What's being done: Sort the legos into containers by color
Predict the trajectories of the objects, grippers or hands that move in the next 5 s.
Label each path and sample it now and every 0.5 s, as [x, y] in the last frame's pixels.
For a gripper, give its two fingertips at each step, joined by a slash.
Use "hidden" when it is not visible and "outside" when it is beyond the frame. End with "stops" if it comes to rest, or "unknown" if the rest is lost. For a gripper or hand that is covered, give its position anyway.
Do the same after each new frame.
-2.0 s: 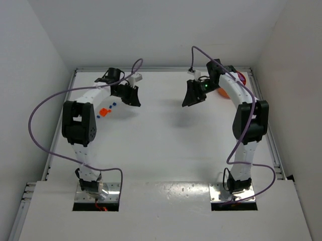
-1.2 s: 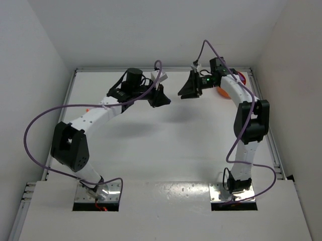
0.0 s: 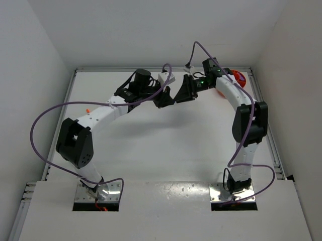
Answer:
robot's left gripper: [173, 100]/[174, 102] [172, 101]/[173, 103] [172, 100]/[173, 102] [172, 97]/[174, 99] [172, 99]/[174, 101] [173, 99]/[174, 100] [174, 99]/[175, 100] [174, 98]/[175, 100] [174, 98]/[175, 100] [161, 85]/[172, 96] [148, 79]/[162, 87]
robot's right gripper: [174, 100]/[176, 102] [173, 100]/[175, 102] [173, 100]/[174, 101] [173, 96]/[174, 98] [173, 98]/[174, 100] [173, 97]/[175, 99] [174, 96]/[175, 99] [174, 98]/[175, 99] [175, 100]/[175, 100] [194, 96]/[195, 96] [237, 78]/[237, 78]

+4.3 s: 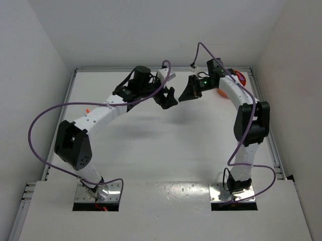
robot's left gripper: [169, 91]/[177, 102] [151, 78]/[164, 87] [146, 80]/[160, 88] [143, 79]/[157, 86] [143, 79]/[157, 86] [137, 79]/[152, 85] [114, 94]/[128, 98] [108, 98]/[116, 99] [108, 101]/[116, 103] [111, 104]/[118, 106] [114, 103]/[119, 104]
robot's right gripper: [180, 100]/[180, 100] [225, 84]/[225, 84] [238, 83]/[238, 83] [240, 81]/[241, 82] [239, 82]/[240, 83] [236, 82]/[240, 83] [223, 89]/[235, 89] [214, 108]/[223, 108] [214, 106]/[223, 106] stops

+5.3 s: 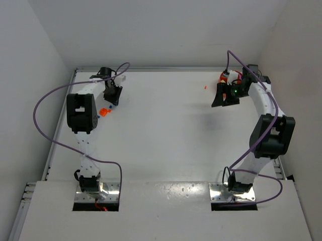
square blue lego: [114, 104] hidden [154, 90] [159, 93] [168, 97] [169, 101] [170, 102] [169, 103] hidden hidden hidden
robot's left gripper: [115, 103]/[118, 104] [124, 109]/[126, 109] [151, 87]/[152, 86] [162, 92]/[162, 91] [168, 95]/[168, 94] [169, 99]/[170, 98] [170, 101]/[171, 100] [170, 102]/[170, 101] [163, 98]/[165, 93] [134, 77]/[145, 75] [124, 75]/[137, 76]
robot's right gripper: [213, 106]/[222, 105] [204, 104]/[211, 106] [192, 96]/[199, 96] [181, 96]/[187, 90] [172, 101]/[175, 93] [169, 106]/[172, 97] [169, 104]/[171, 96] [168, 102]/[169, 101] [170, 104]/[171, 102] [199, 96]/[201, 96] [229, 84]/[231, 84]

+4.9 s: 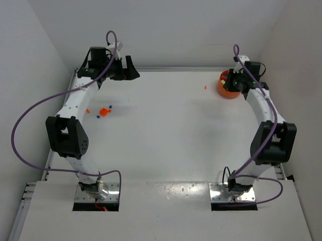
robot's left gripper: [125, 75]/[138, 75] [122, 75]/[136, 76] [122, 78]/[135, 79] [121, 79]/[135, 80] [118, 81]/[131, 81] [93, 107]/[103, 108] [92, 115]/[101, 118] [96, 117]/[102, 119] [97, 114]/[102, 116] stops
robot's right gripper: [225, 86]/[227, 86] [238, 78]/[240, 78] [238, 81]/[239, 81] [238, 80]/[241, 80] [235, 81]/[242, 82] [214, 82]/[220, 81] [206, 89]/[212, 87] stops

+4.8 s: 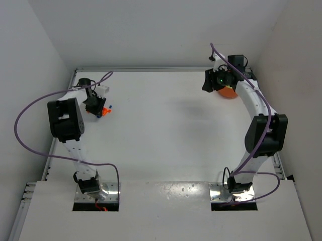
small blue lego: [98, 116] [98, 116] hidden hidden hidden hidden hidden hidden [150, 103] hidden hidden
robot's left gripper: [97, 115]/[101, 116] [97, 116]/[101, 117] [108, 116]/[109, 116] [133, 95]/[133, 94] [139, 97]/[139, 96] [145, 101]/[145, 100] [148, 103]/[148, 102] [148, 103]/[148, 102] [147, 103]/[147, 100] [125, 91]/[131, 90] [122, 80]/[129, 80]
robot's right gripper: [203, 88]/[210, 86] [203, 88]/[210, 86] [199, 89]/[205, 87] [171, 95]/[174, 91] [152, 99]/[154, 94] [146, 104]/[147, 98] [147, 106]/[148, 100] [148, 104]/[148, 102] [154, 101]/[154, 101] [201, 91]/[202, 91] [234, 82]/[235, 82]

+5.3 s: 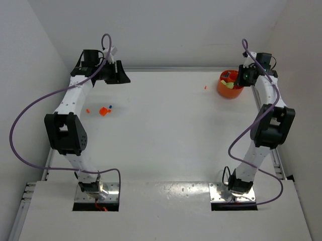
robot's left gripper: [122, 81]/[130, 81] [122, 81]/[129, 81] [122, 82]/[130, 82] [119, 85]/[127, 85] [109, 98]/[115, 99] [107, 104]/[113, 105] [109, 108]/[114, 109] [108, 107]/[114, 108] [109, 107]/[112, 108] [111, 106]/[113, 107] [136, 100]/[137, 100]
robot's right gripper: [236, 84]/[237, 84] [239, 84]/[240, 84] [239, 84]/[241, 84] [237, 84]/[241, 84] [233, 78]/[237, 78] [232, 79]/[236, 79] [231, 79]/[235, 79] [231, 79]/[235, 79] [230, 79]/[234, 79] [224, 80]/[228, 79] [195, 93]/[199, 89]

